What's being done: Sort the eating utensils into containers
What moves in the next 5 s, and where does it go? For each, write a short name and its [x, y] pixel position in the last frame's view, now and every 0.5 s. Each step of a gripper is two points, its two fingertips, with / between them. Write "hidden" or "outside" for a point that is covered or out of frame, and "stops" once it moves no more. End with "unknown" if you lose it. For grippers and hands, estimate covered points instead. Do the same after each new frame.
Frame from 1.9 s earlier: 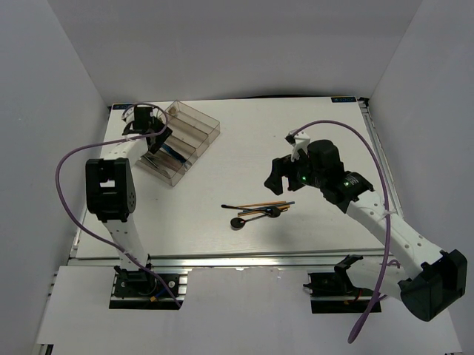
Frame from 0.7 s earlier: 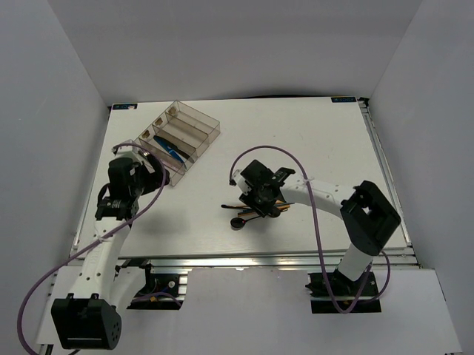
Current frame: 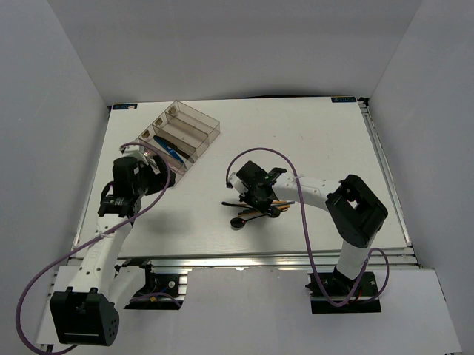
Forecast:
black spoon: [252, 209] [250, 208] [248, 207] [247, 207] [247, 207] [247, 207] [247, 207] [247, 207] [245, 204] [244, 200] [239, 192]
robot's left gripper: [153, 181]/[174, 174] [154, 181]/[175, 175] [164, 177]/[183, 170] [166, 176]/[185, 170] [164, 178]/[184, 174] [164, 178]/[184, 174] [165, 179]/[185, 174] [165, 179]/[185, 174] [165, 179]/[185, 174] [165, 179]/[185, 174] [176, 180]/[193, 175]
robot's right gripper: [260, 209]/[261, 208] [259, 208]/[259, 208] [255, 196]/[255, 196] [251, 203]/[255, 199] [249, 210]/[252, 207] [249, 210]/[251, 207] [249, 209]/[251, 205] [251, 209]/[252, 206] [250, 206]/[250, 206] [248, 204]/[248, 204] [245, 198]/[245, 198]

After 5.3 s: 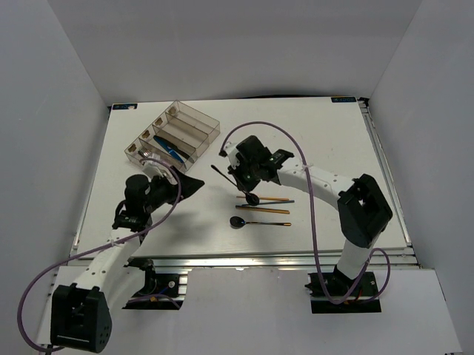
black spoon: [236, 185] [229, 182] [222, 177] [219, 160] [194, 130] [180, 127] [181, 138] stops
black round-bowled spoon: [259, 223] [259, 223] [259, 223] [259, 223] [259, 223] [259, 223] [259, 223] [259, 223] [259, 223] [253, 225] [242, 215]
robot's left gripper: [191, 188]/[204, 182] [207, 182]/[216, 176] [213, 173]/[219, 169] [221, 162]/[221, 162] [182, 117]/[182, 117] [172, 119]/[172, 119] [171, 131]/[181, 116] [148, 127]/[165, 113] [156, 176]/[175, 166] [154, 174]/[173, 164] [182, 177]/[194, 172]
robot's right gripper: [239, 188]/[239, 188] [229, 182]/[229, 182] [226, 182]/[226, 182] [225, 179]/[228, 176] [255, 171]/[273, 164] [259, 182]/[276, 175] [257, 188]/[273, 179] [248, 232]/[258, 215] [249, 231]/[254, 219] [247, 224]/[247, 224] [226, 204]/[226, 204]

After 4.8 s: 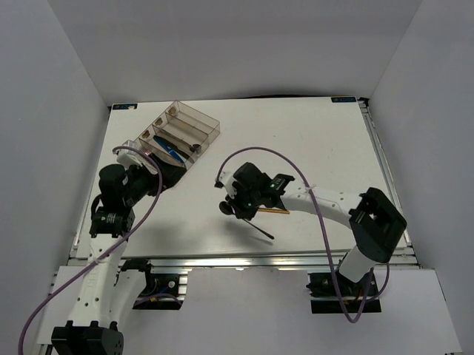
black round-bowled spoon: [246, 220] [235, 207] [225, 197] [226, 195] [203, 151] [179, 124] [179, 127] [181, 136] stops
robot's left gripper: [169, 176]/[185, 169] [195, 177]/[205, 175] [204, 179]/[215, 176] [213, 174]/[213, 174] [194, 137]/[194, 137] [155, 100]/[155, 100] [162, 114]/[167, 111] [155, 121]/[173, 110] [131, 151]/[154, 140] [139, 183]/[161, 174] [139, 183]/[162, 174]
robot's right gripper: [237, 216]/[237, 216] [220, 194]/[220, 194] [218, 189]/[218, 189] [215, 189]/[215, 189] [234, 170]/[256, 159] [270, 173]/[294, 163] [272, 179]/[296, 168] [266, 189]/[288, 178] [264, 205]/[274, 196] [269, 210]/[274, 206] [269, 212]/[273, 208]

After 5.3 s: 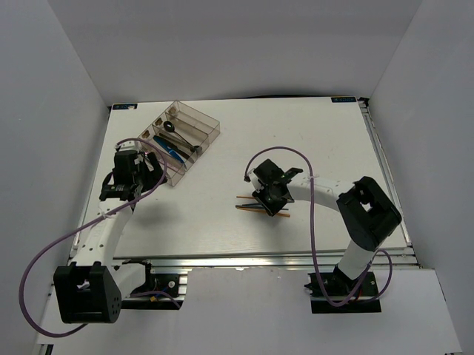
orange chopstick: [264, 212] [261, 213] [257, 215] [239, 214] [216, 192] [205, 166] [189, 124] [189, 113] [196, 121] stops
robot's left gripper: [140, 184]/[163, 175] [141, 184]/[163, 175] [143, 183]/[165, 173] [172, 179]/[187, 169] [202, 182]/[213, 176] [214, 169]/[214, 169] [175, 107]/[175, 107] [183, 105]/[183, 105] [178, 111]/[189, 94] [153, 111]/[171, 96] [151, 171]/[172, 161]
robot's right gripper: [269, 213]/[273, 210] [268, 214]/[271, 211] [261, 219]/[261, 219] [243, 214]/[243, 214] [219, 197]/[219, 197] [216, 194]/[222, 190] [257, 171]/[276, 165] [262, 185]/[281, 178] [263, 186]/[283, 179] [273, 201]/[281, 196] [265, 209]/[272, 203]

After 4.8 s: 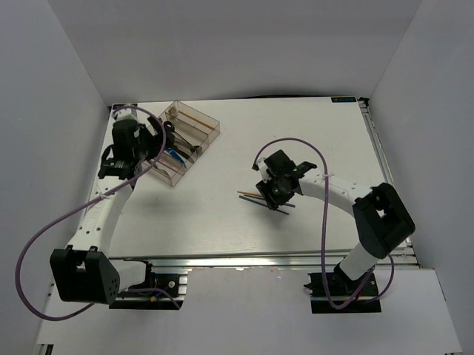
blue chopstick: [264, 206] [264, 206] [249, 210] [228, 204] [214, 206] [209, 166] [198, 127] [194, 127] stops
robot's left gripper: [152, 147]/[172, 135] [149, 174]/[171, 166] [152, 175]/[174, 166] [198, 187]/[212, 181] [207, 181]/[210, 179] [202, 155]/[203, 155] [175, 89]/[175, 88] [180, 112]/[189, 98] [153, 104]/[170, 88] [153, 170]/[175, 161] [152, 173]/[174, 166]
robot's right gripper: [270, 207]/[278, 201] [261, 207]/[266, 202] [245, 208]/[245, 208] [222, 198]/[222, 198] [214, 194]/[214, 194] [225, 195]/[239, 190] [253, 191]/[271, 186] [256, 193]/[276, 186] [267, 202]/[278, 196] [274, 209]/[283, 202] [272, 208]/[281, 201]

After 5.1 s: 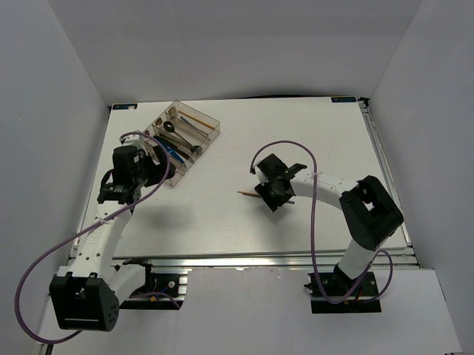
orange chopstick: [263, 196] [263, 196] [263, 196] [268, 190] [273, 184] stops
blue chopstick: [269, 199] [269, 199] [266, 201] [257, 204] [240, 198] [217, 181] [211, 180] [208, 158] [188, 113] [196, 123] [196, 123]
robot's left gripper: [152, 174]/[174, 167] [154, 181]/[175, 174] [155, 181]/[176, 174] [153, 182]/[174, 175] [162, 179]/[179, 169] [198, 179]/[209, 171] [211, 170]/[212, 170] [205, 142]/[205, 142] [183, 104]/[183, 104] [184, 117]/[192, 106] [157, 101]/[175, 86]
robot's right gripper: [272, 208]/[281, 201] [273, 206]/[281, 198] [272, 205]/[277, 201] [263, 210]/[263, 209] [247, 213]/[247, 213] [219, 188]/[219, 188] [215, 190]/[215, 190] [229, 185]/[244, 181] [255, 192]/[271, 189] [258, 190]/[276, 186] [273, 191]/[288, 186]

